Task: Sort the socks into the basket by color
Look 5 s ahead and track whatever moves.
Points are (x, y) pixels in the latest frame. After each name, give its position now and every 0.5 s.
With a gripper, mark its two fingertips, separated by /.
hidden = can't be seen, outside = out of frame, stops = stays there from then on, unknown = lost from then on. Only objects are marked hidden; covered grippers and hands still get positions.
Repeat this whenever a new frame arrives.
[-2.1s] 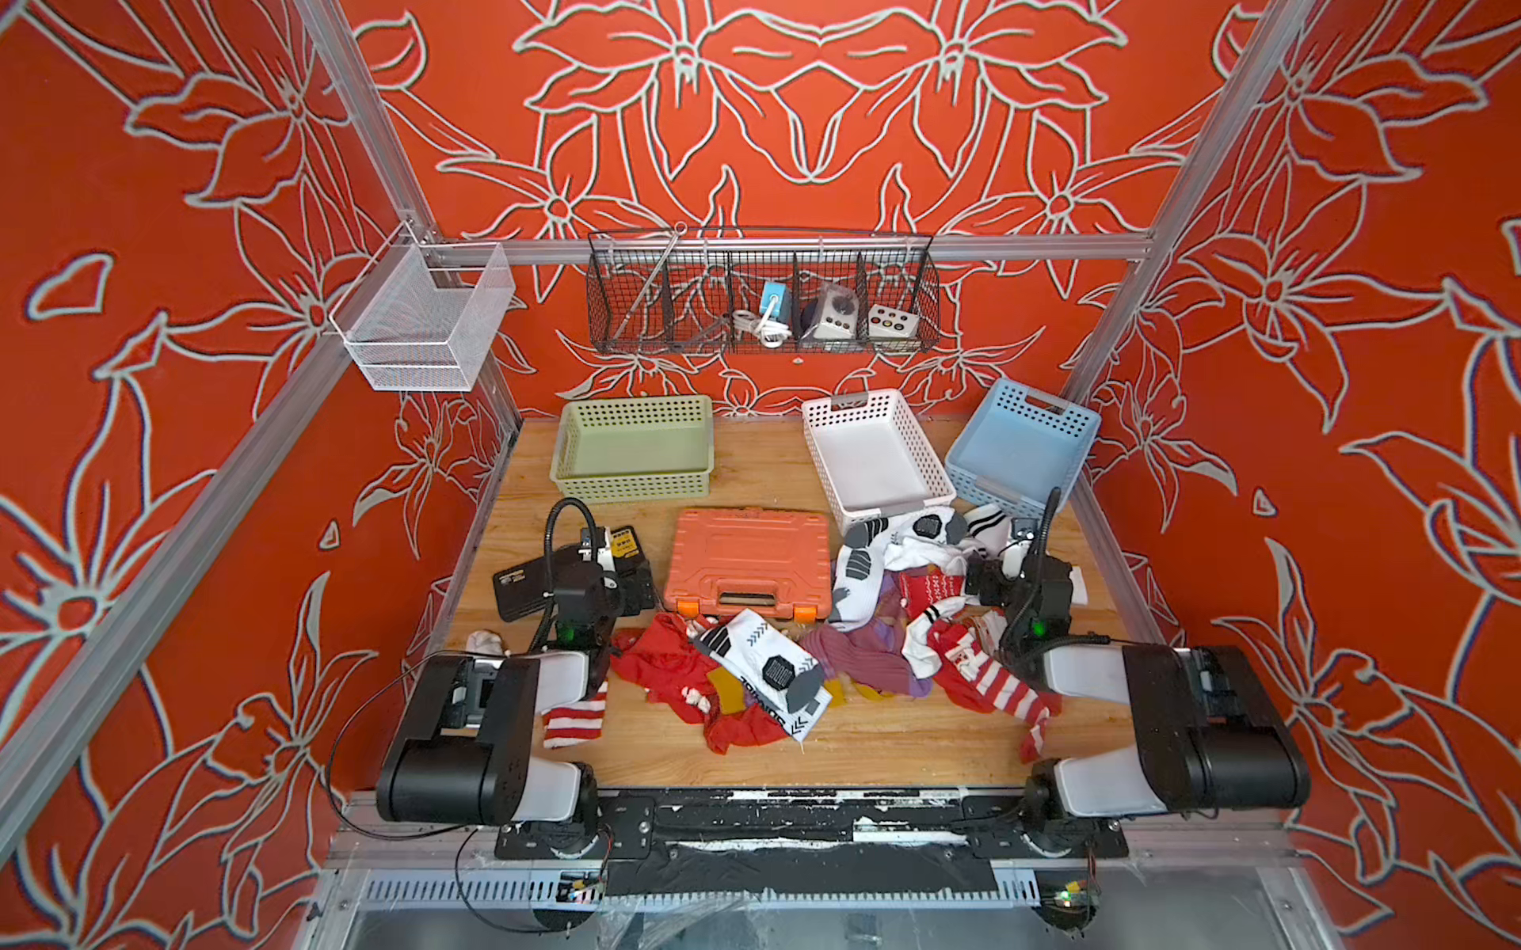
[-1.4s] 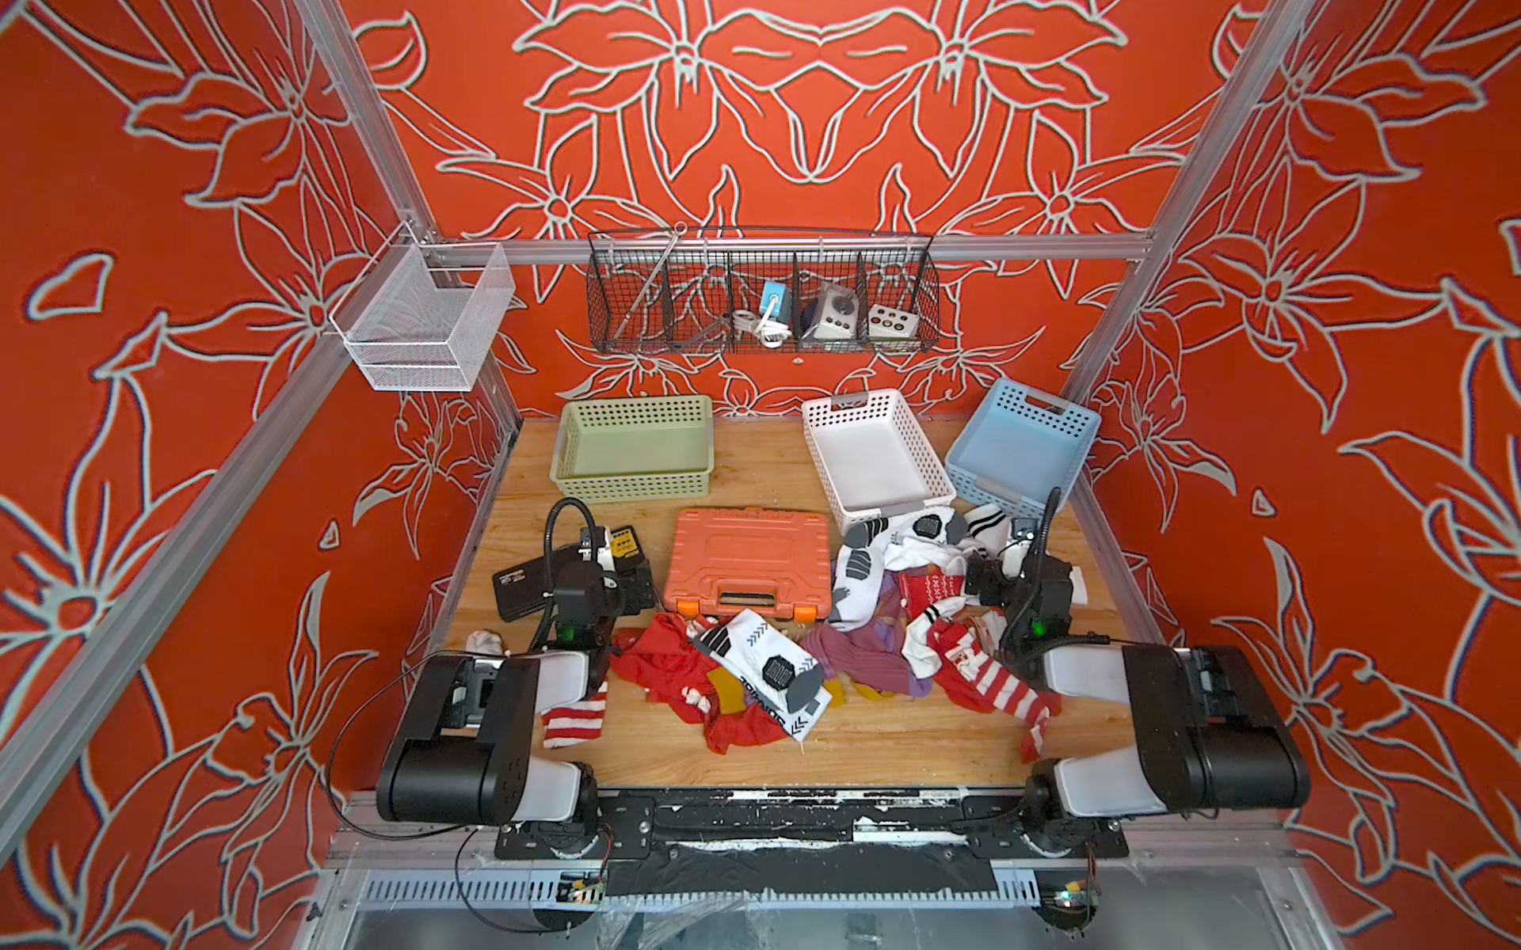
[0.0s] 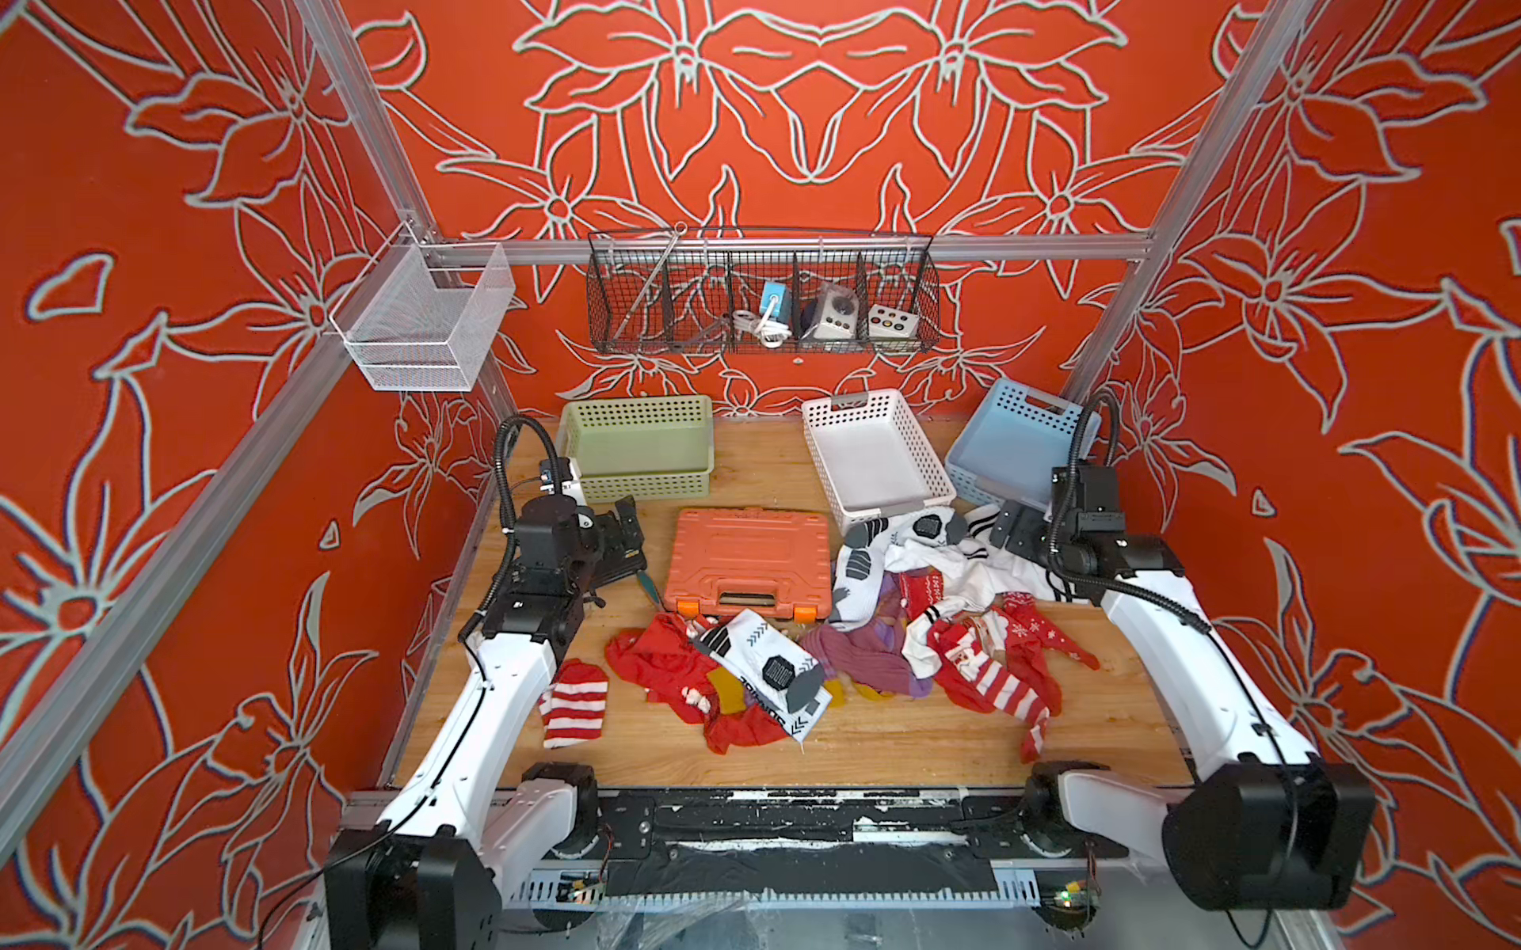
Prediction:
red and white Santa sock: (1010, 648) (1010, 648) (1010, 648) (1012, 647) (1020, 617) (979, 510) (917, 447) (903, 472) (890, 489) stops
left gripper: (642, 560)/(630, 501) (675, 541)/(673, 495) (685, 539)/(685, 496) (690, 541)/(690, 498) (696, 535)/(696, 493) (706, 532)/(706, 490) (718, 551)/(718, 509) (717, 585)/(717, 543) (706, 610)/(709, 571) (670, 640)/(684, 615) (661, 624)/(675, 609)
right gripper: (993, 544)/(1008, 508) (999, 611)/(1012, 574) (998, 627)/(1010, 599) (998, 626)/(1009, 610) (1010, 588)/(1015, 576) (986, 498)/(990, 486) (921, 433)/(924, 423) (895, 458)/(900, 442) (876, 470)/(884, 438) (877, 485)/(886, 454) (871, 494)/(883, 462)

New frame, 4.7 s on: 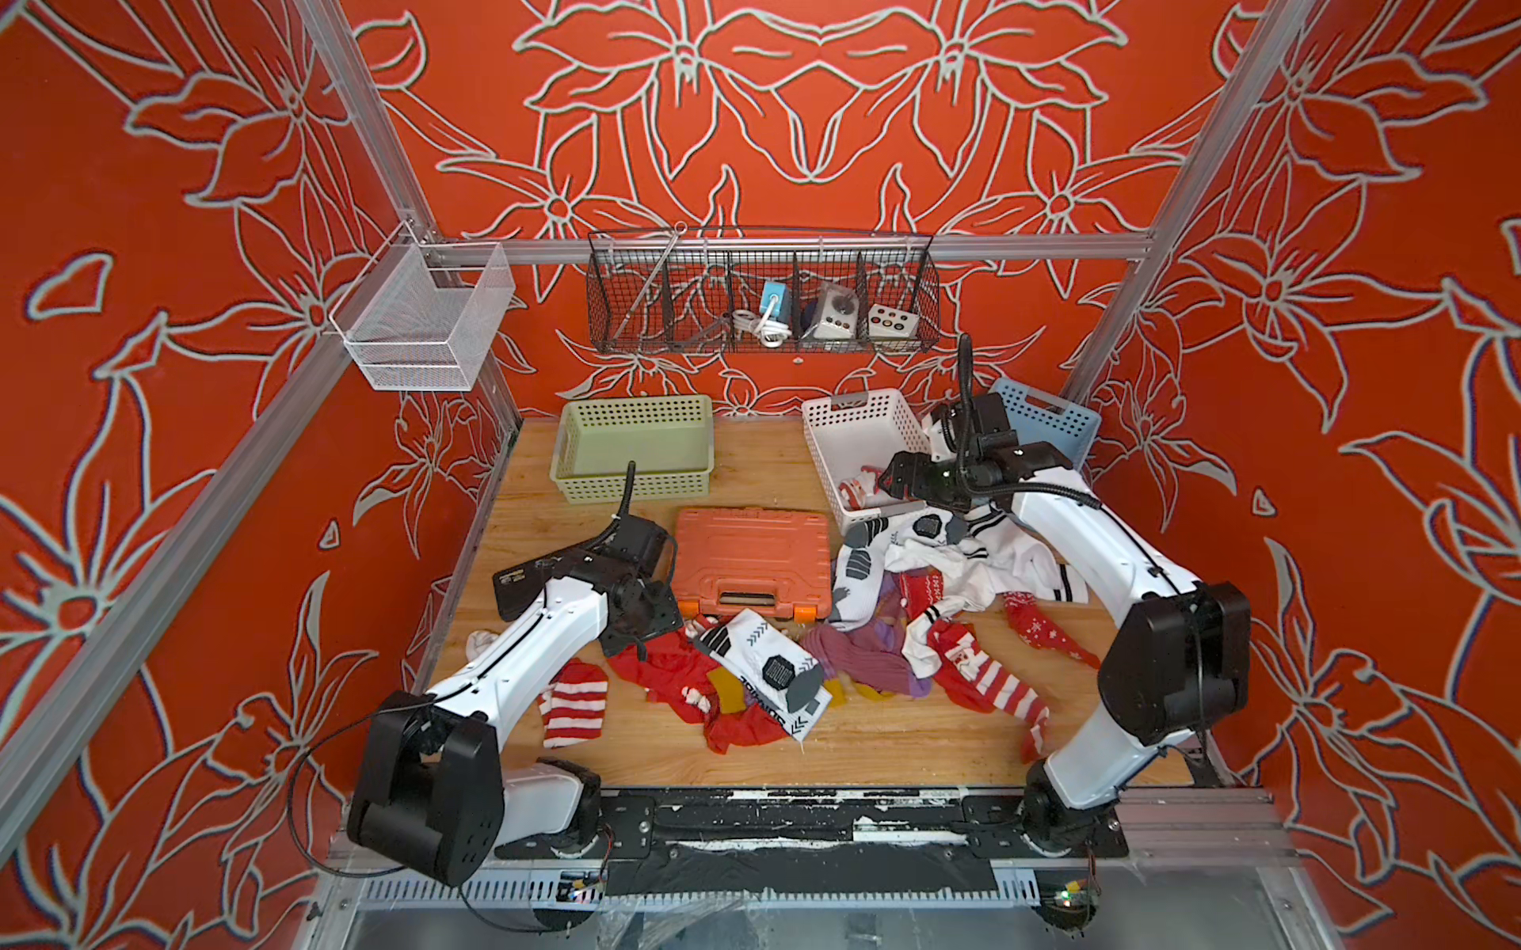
red sock with white trim: (668, 636) (674, 613) (681, 589) (730, 541) (766, 519) (782, 512) (812, 493) (853, 466) (865, 462) (857, 472) (851, 480)
left gripper: (656, 644)/(673, 627) (665, 611)/(676, 597) (673, 579)/(679, 567) (721, 523)/(723, 513) (772, 489)/(771, 479) (798, 481)/(795, 464) (773, 515)/(774, 493) (721, 575)/(734, 550) (686, 616)/(707, 589) (661, 646)/(689, 617) (642, 670)/(675, 640)
right gripper: (882, 492)/(891, 461) (864, 495)/(878, 463) (847, 498)/(865, 465) (806, 507)/(823, 477) (780, 509)/(796, 482) (785, 501)/(794, 484) (815, 481)/(820, 469) (854, 455)/(859, 443) (867, 448)/(873, 432) (862, 455)/(870, 431) (857, 462)/(866, 432)

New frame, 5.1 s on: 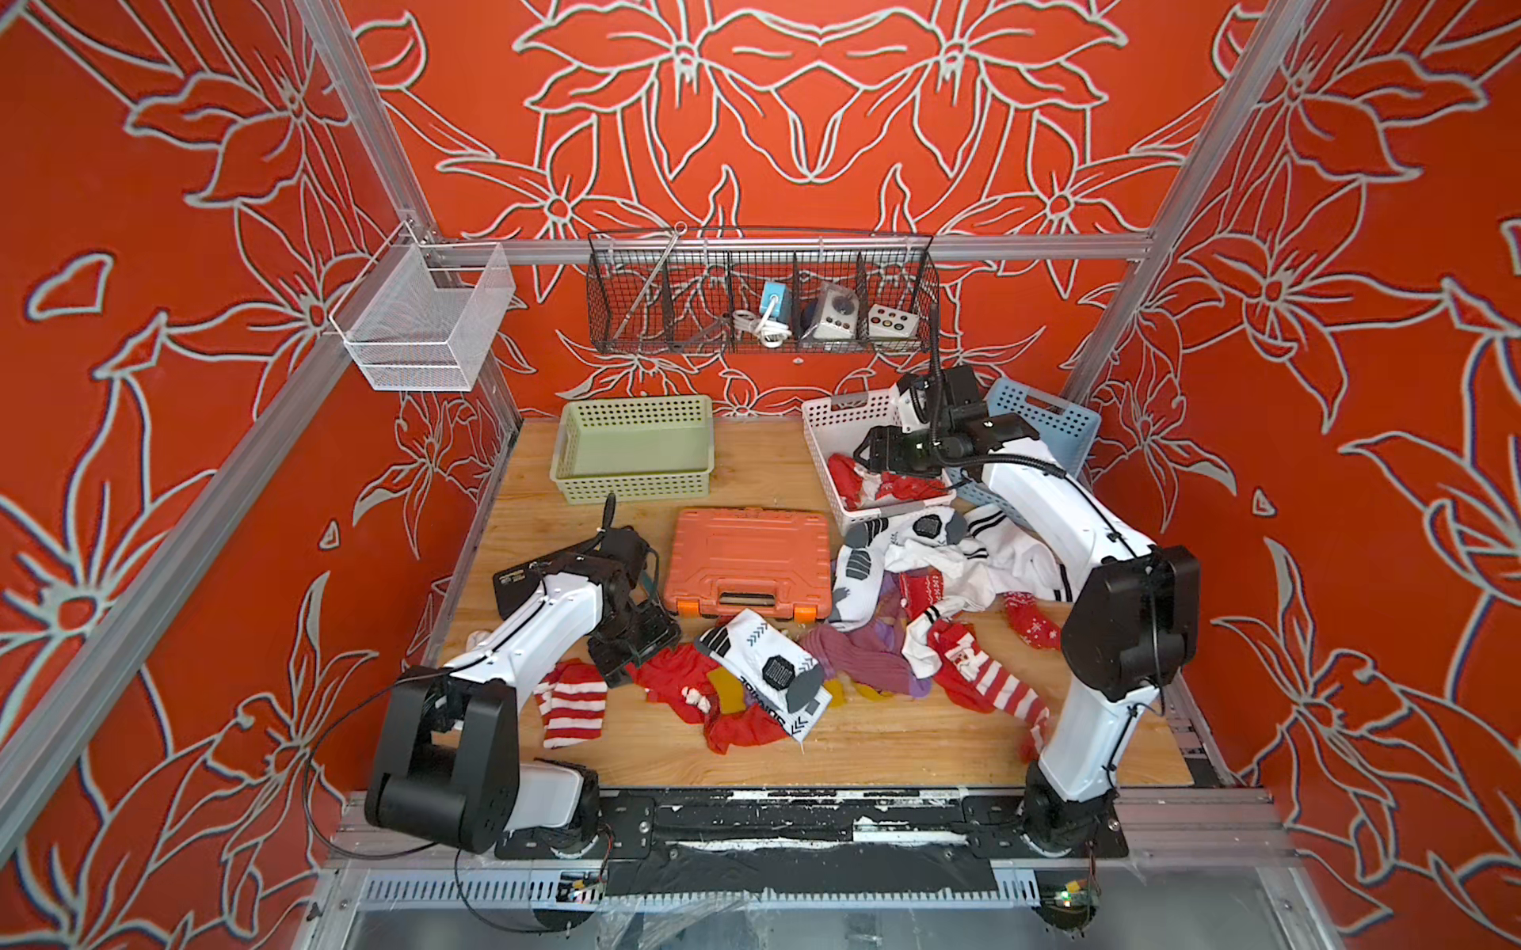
red sock with small white motif: (658, 663) (666, 657) (675, 631) (694, 572) (733, 526) (773, 498) (805, 479) (834, 468) (856, 470) (874, 472) (884, 477)
left gripper: (642, 670)/(675, 641) (648, 650)/(665, 634) (657, 613)/(662, 604) (681, 552)/(682, 543) (721, 507)/(720, 498) (743, 489)/(745, 476) (736, 501)/(747, 478) (723, 530)/(742, 502) (700, 585)/(725, 558) (682, 631)/(713, 604) (670, 665)/(706, 636)
right gripper: (856, 463)/(865, 435) (857, 460)/(867, 432) (842, 468)/(854, 439) (800, 490)/(816, 461) (771, 494)/(790, 464) (772, 483)/(790, 458) (800, 468)/(810, 452) (825, 456)/(830, 445) (842, 448)/(849, 436) (852, 445)/(860, 427) (851, 449)/(860, 420)

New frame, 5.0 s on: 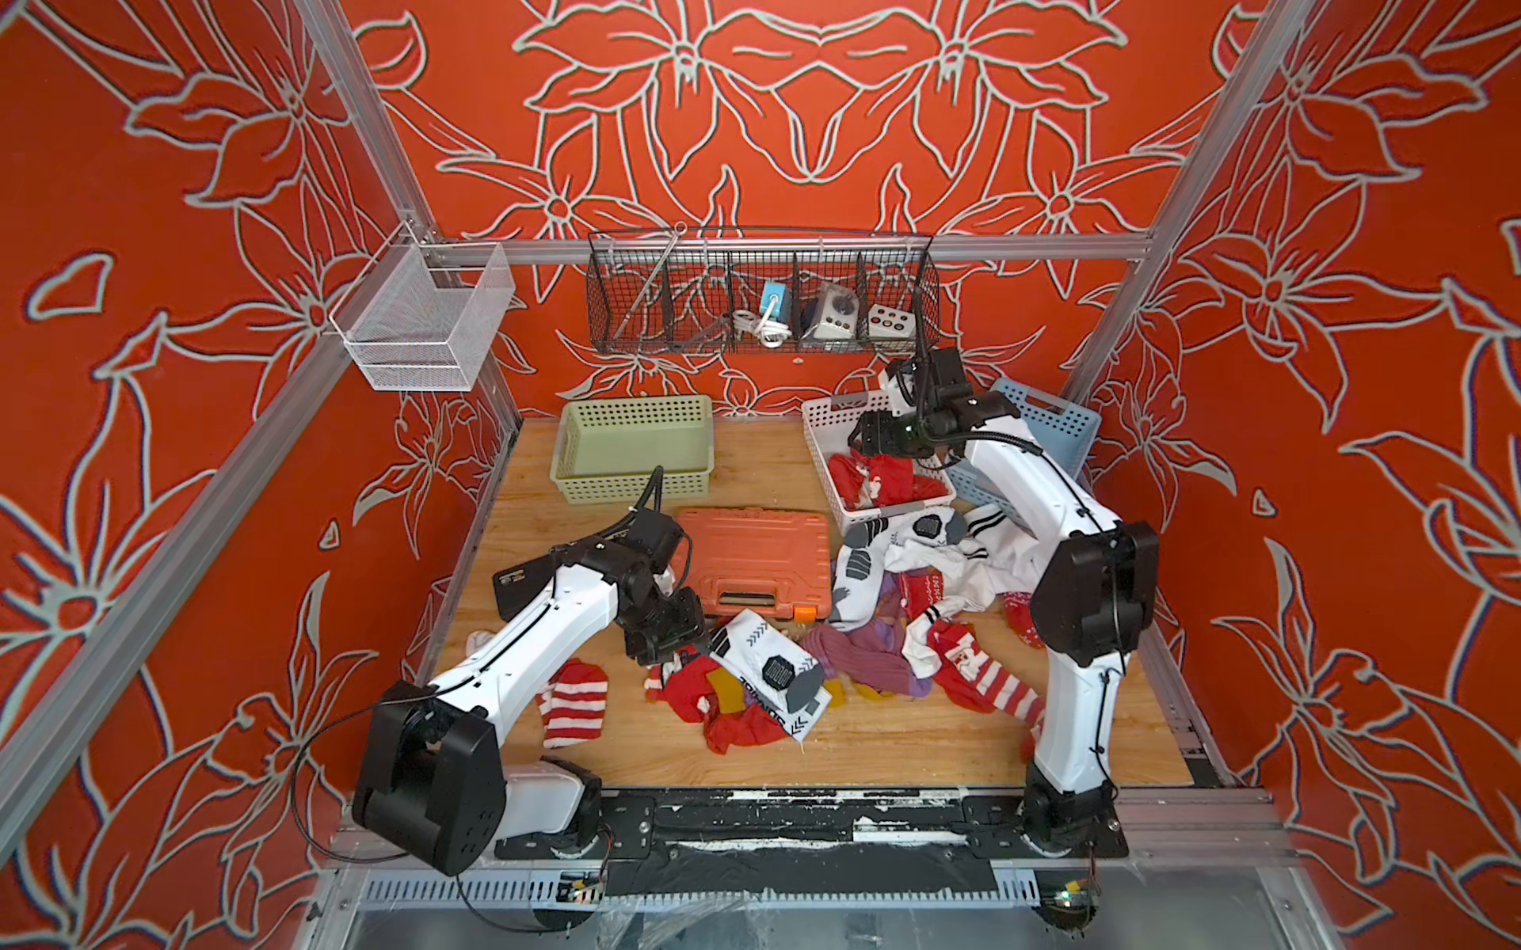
red Christmas sock: (680, 682) (681, 684) (683, 686) (686, 674) (696, 625) (714, 576) (740, 542) (757, 526) (812, 473) (857, 435) (863, 433)
left gripper: (670, 665)/(706, 636) (672, 677)/(707, 652) (674, 684)/(705, 665) (682, 664)/(691, 657) (682, 625)/(687, 614) (697, 584)/(698, 572) (727, 551)/(725, 542) (735, 547)/(735, 535) (728, 563)/(738, 536) (725, 574)/(739, 542) (726, 578)/(741, 547)
right gripper: (851, 449)/(860, 420) (847, 473)/(859, 443) (844, 492)/(858, 461) (837, 498)/(852, 468) (803, 521)/(820, 490) (774, 535)/(794, 505) (761, 535)/(781, 510) (773, 519)/(784, 508) (823, 467)/(830, 457) (865, 427)/(870, 417) (867, 425)/(872, 416)

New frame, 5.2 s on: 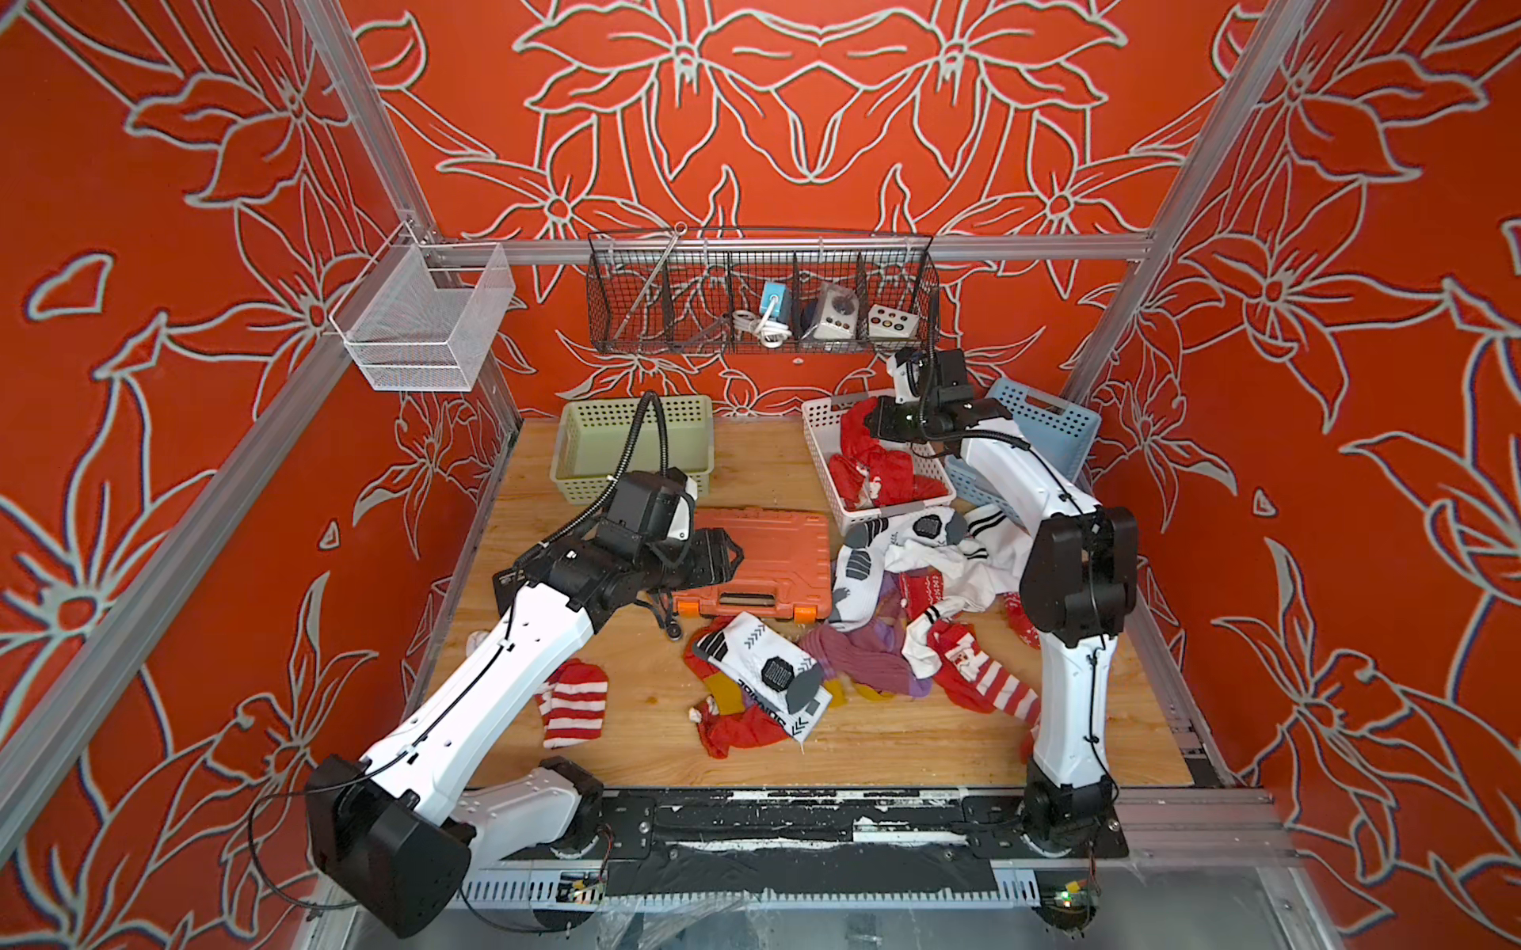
red sock with small figure: (739, 727) (739, 727) (739, 727) (739, 727) (739, 727) (739, 727) (739, 727) (739, 727) (739, 725) (746, 688) (758, 627)
left gripper: (727, 579)/(741, 549) (733, 575)/(747, 549) (734, 577)/(749, 551) (734, 581)/(750, 555) (729, 594)/(749, 570) (708, 636)/(738, 617) (683, 704)/(724, 691) (690, 735)/(731, 725) (706, 730)/(728, 725) (722, 689)/(733, 685) (740, 629)/(750, 623)
right gripper: (865, 427)/(870, 418) (858, 436)/(867, 416) (852, 438)/(863, 413) (859, 441)/(869, 415) (865, 465)/(876, 438) (861, 505)/(874, 476) (857, 526)/(872, 498) (849, 536)/(866, 507) stops

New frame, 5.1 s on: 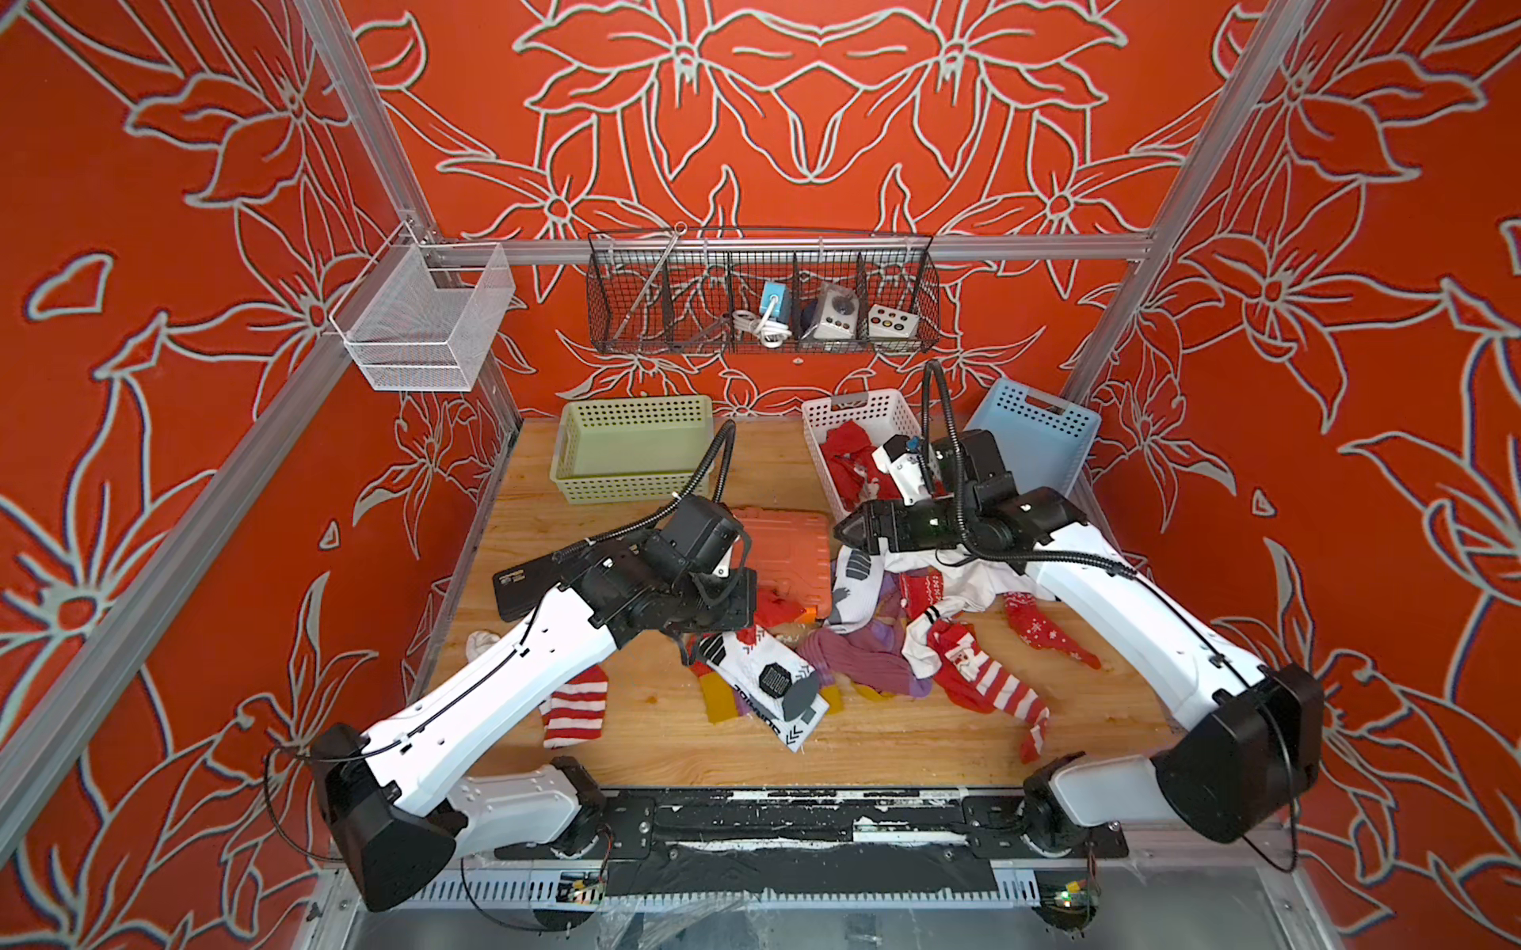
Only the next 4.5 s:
red sock with small figure: (760, 615) (799, 572) (808, 553) (820, 549) (824, 542) (849, 481) (864, 465) (875, 464) stops
left gripper: (744, 617)/(753, 610) (789, 563)/(791, 553) (815, 532)/(815, 522) (827, 522)/(825, 513) (818, 529)/(827, 502) (754, 537)/(770, 508) (699, 575)/(723, 545) (648, 619)/(681, 587) (613, 652)/(654, 616) (604, 666)/(650, 627)
right gripper: (837, 539)/(853, 511) (810, 551)/(832, 525) (820, 560)/(837, 532) (822, 549)/(837, 527) (830, 536)/(836, 526) (858, 479)/(863, 470) (866, 459)/(871, 446) (867, 451)/(873, 435) (863, 444)/(870, 422) (849, 446)/(858, 418)

